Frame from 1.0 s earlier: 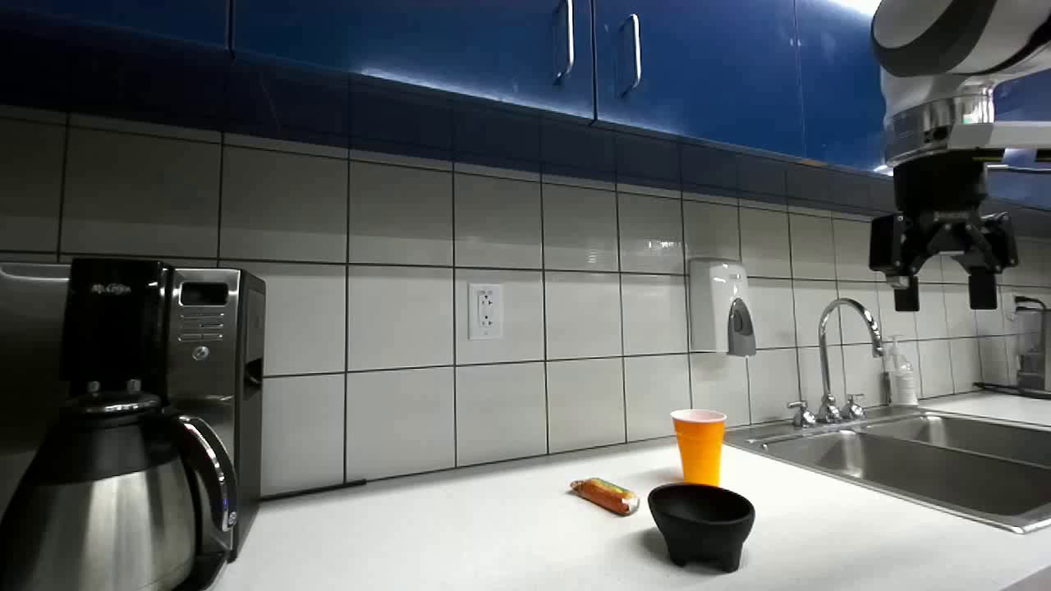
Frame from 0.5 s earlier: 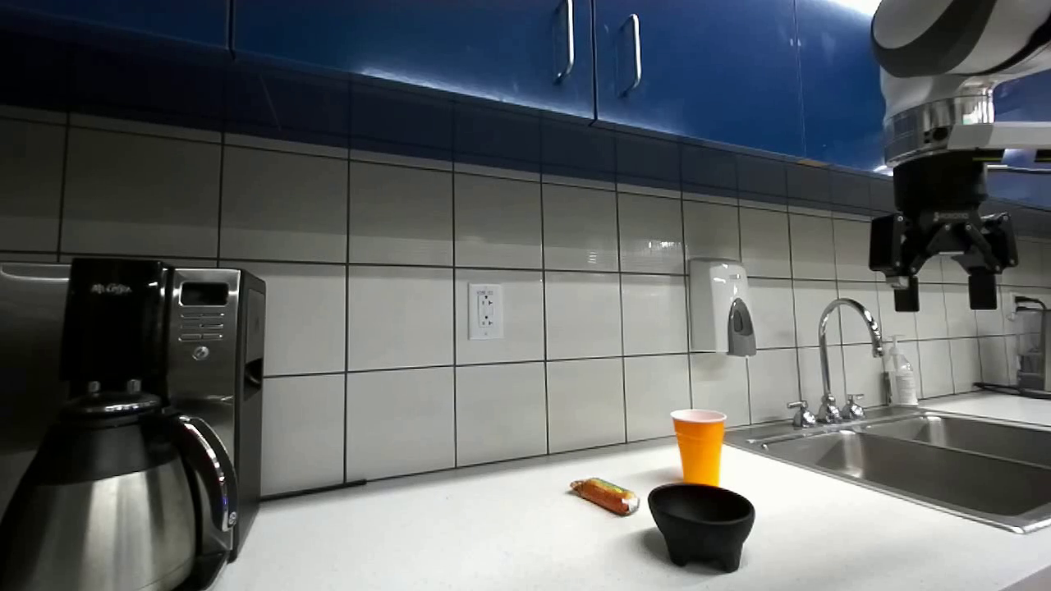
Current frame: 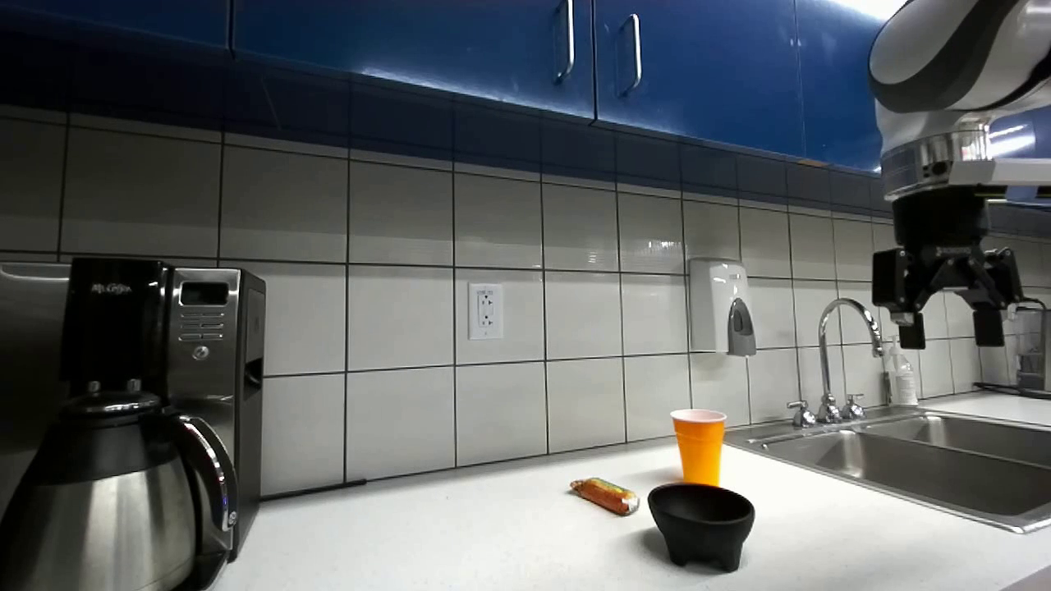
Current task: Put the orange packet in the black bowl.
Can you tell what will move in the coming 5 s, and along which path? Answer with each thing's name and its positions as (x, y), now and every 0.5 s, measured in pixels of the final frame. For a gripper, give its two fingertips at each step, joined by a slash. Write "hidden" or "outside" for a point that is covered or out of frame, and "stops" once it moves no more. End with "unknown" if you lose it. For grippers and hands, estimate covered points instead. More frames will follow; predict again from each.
gripper: (986, 345)/(919, 348) (899, 382)/(848, 394) (813, 393)/(772, 408) (743, 393)/(704, 408) (690, 408)/(651, 423) (655, 426)/(617, 441) (636, 447)/(598, 463) (631, 463)/(593, 479) (627, 472)/(589, 489) (621, 482)/(591, 496) (611, 490)/(594, 498)

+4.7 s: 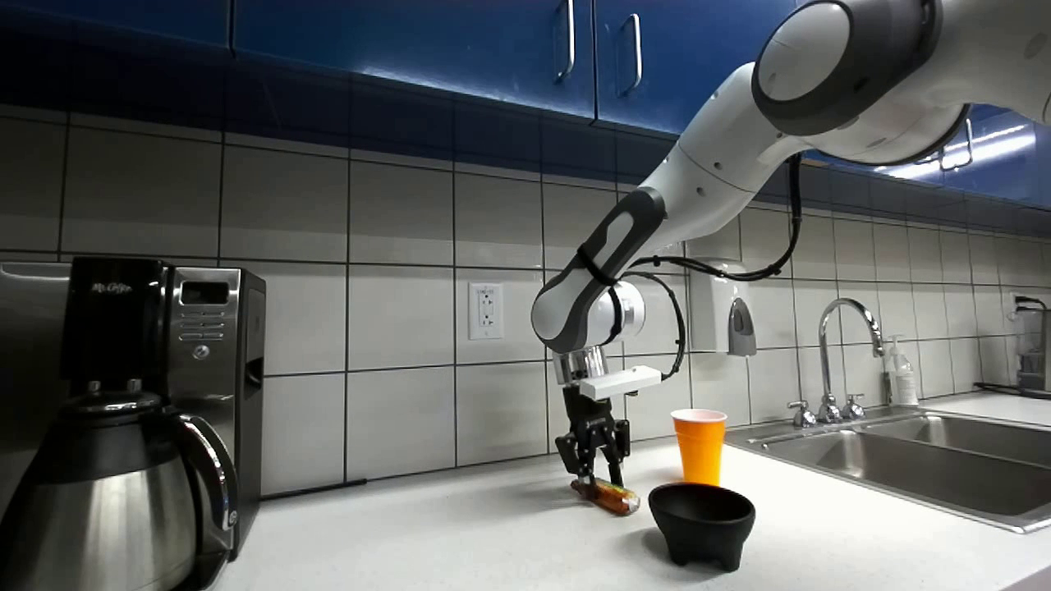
orange packet: (604, 496) (600, 494) (597, 477) (602, 451) (618, 448) (644, 457) (674, 467) (694, 477) (700, 493) (701, 514) (701, 514)
gripper: (617, 487)/(594, 498) (611, 490)/(594, 498) (605, 471)/(588, 478) (609, 442)/(592, 449) (625, 442)/(608, 449) (652, 450)/(634, 458) (683, 460)/(666, 470) (702, 468)/(685, 478) (711, 469)/(686, 484) (719, 461)/(684, 484) (735, 453)/(699, 476)

